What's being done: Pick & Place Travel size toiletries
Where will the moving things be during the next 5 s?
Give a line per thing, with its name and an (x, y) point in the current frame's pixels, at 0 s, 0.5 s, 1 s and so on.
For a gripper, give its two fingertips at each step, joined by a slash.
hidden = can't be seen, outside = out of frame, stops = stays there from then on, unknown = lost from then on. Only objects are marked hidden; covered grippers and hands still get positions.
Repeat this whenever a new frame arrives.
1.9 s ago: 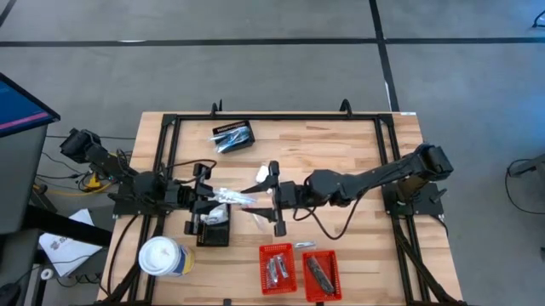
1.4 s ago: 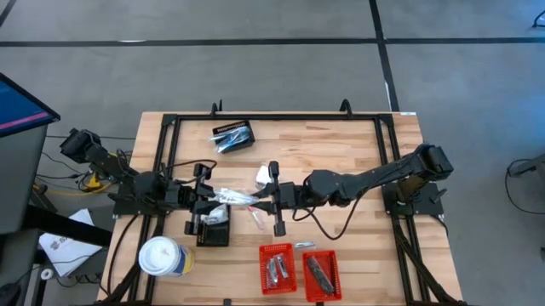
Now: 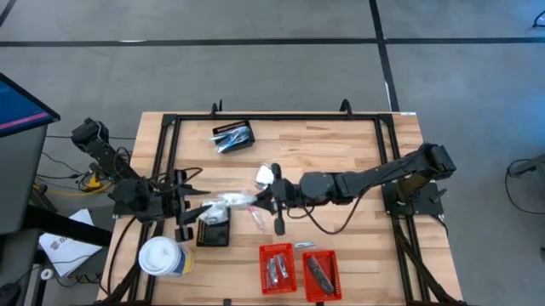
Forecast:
white plastic-wrapped packet: (235, 200) (245, 203) (252, 207) (255, 209) (256, 209) (247, 213) (233, 220) (221, 224) (214, 225) stops
robot's left gripper: (210, 194)/(211, 206) (213, 194)/(216, 205) (232, 212)/(231, 222) (246, 204)/(245, 214) (248, 203)/(248, 210) (246, 211)/(246, 211) (231, 215)/(231, 215) (218, 225)/(218, 225) (211, 225)/(211, 225) (210, 222)/(210, 222) (209, 218)/(209, 219)
robot's right gripper: (246, 201)/(246, 201) (256, 203)/(256, 202) (259, 208)/(259, 208) (262, 212)/(262, 212) (262, 212)/(262, 211) (260, 217)/(260, 212) (260, 223)/(260, 209) stops

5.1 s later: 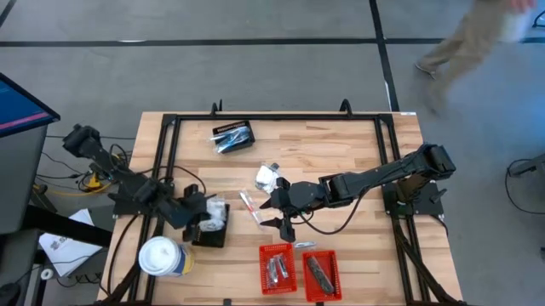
robot's left gripper: (210, 216)/(210, 218) (215, 214)/(214, 220) (230, 218)/(228, 225) (244, 205)/(243, 212) (245, 205)/(244, 212) (245, 204)/(245, 211) (245, 204)/(245, 211) (246, 204)/(245, 211) (262, 214)/(260, 220) (257, 209)/(254, 215) (252, 212)/(249, 217)
robot's right gripper: (261, 224)/(260, 209) (261, 223)/(260, 209) (262, 210)/(263, 196) (268, 203)/(270, 188) (274, 210)/(274, 195) (273, 200)/(275, 186) (274, 202)/(276, 188) (288, 193)/(289, 178) (309, 170)/(304, 153) (321, 173)/(312, 158) (326, 177)/(316, 162)

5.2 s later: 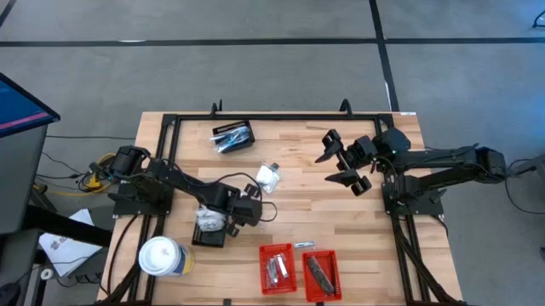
robot's left gripper: (254, 210)/(250, 216) (256, 210)/(250, 220) (260, 213)/(257, 219) (260, 209)/(260, 209) (263, 188)/(263, 188) (245, 129)/(245, 129) (234, 134)/(234, 134) (231, 137)/(231, 138) (235, 126)/(235, 134) (248, 137)/(250, 147) (262, 175)/(262, 182)

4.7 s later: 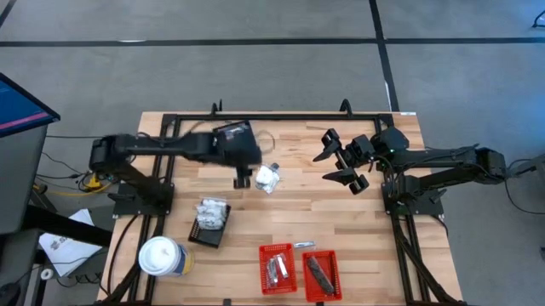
white plastic-wrapped packet: (267, 178) (267, 178) (267, 178) (267, 178) (269, 179) (275, 184) (280, 189) (285, 194) (289, 198) (290, 196) (290, 193)
robot's left gripper: (256, 157)/(256, 167) (261, 169)/(261, 174) (262, 161)/(263, 162) (251, 166)/(251, 166) (257, 170)/(257, 170) (261, 174)/(261, 174) (275, 178)/(275, 179) (279, 184)/(279, 184) (284, 205)/(284, 206) (276, 194)/(276, 194) (278, 187)/(278, 188)

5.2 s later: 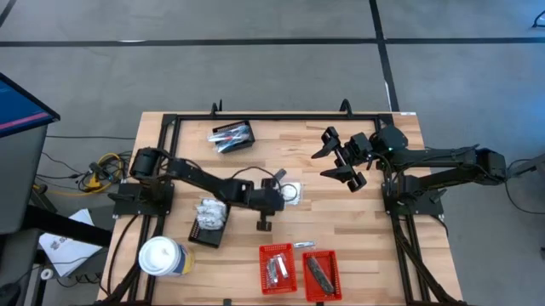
white plastic-wrapped packet: (290, 193) (290, 193) (295, 190) (295, 190) (295, 190) (295, 190) (294, 184) (266, 198) (238, 211) (219, 218) (211, 218)
robot's left gripper: (281, 205)/(281, 205) (278, 207)/(278, 207) (273, 181)/(273, 182) (283, 200)/(283, 202) (289, 196)/(288, 208) (290, 189)/(290, 199) (288, 188)/(288, 188) (281, 184)/(281, 184) (232, 206)/(232, 206) (211, 219)/(211, 219) (201, 226)/(201, 226)

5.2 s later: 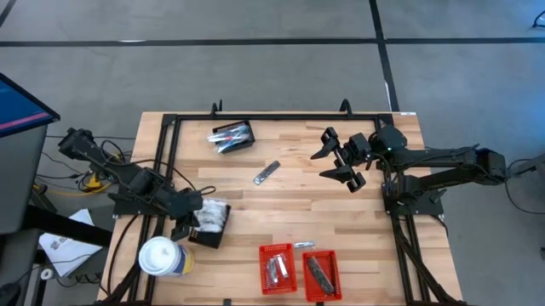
wrapped dark comb: (267, 173) (267, 173) (267, 173) (267, 173) (267, 173) (267, 173) (267, 173) (267, 175) (269, 185) stops
robot's left gripper: (199, 226)/(199, 226) (198, 223)/(198, 224) (196, 223)/(198, 228) (196, 220)/(196, 226) (208, 212)/(206, 217) (247, 172)/(247, 172) (275, 163)/(275, 163) (272, 163)/(272, 163) (278, 177)/(278, 177) (259, 180)/(259, 180) (261, 180)/(261, 180)

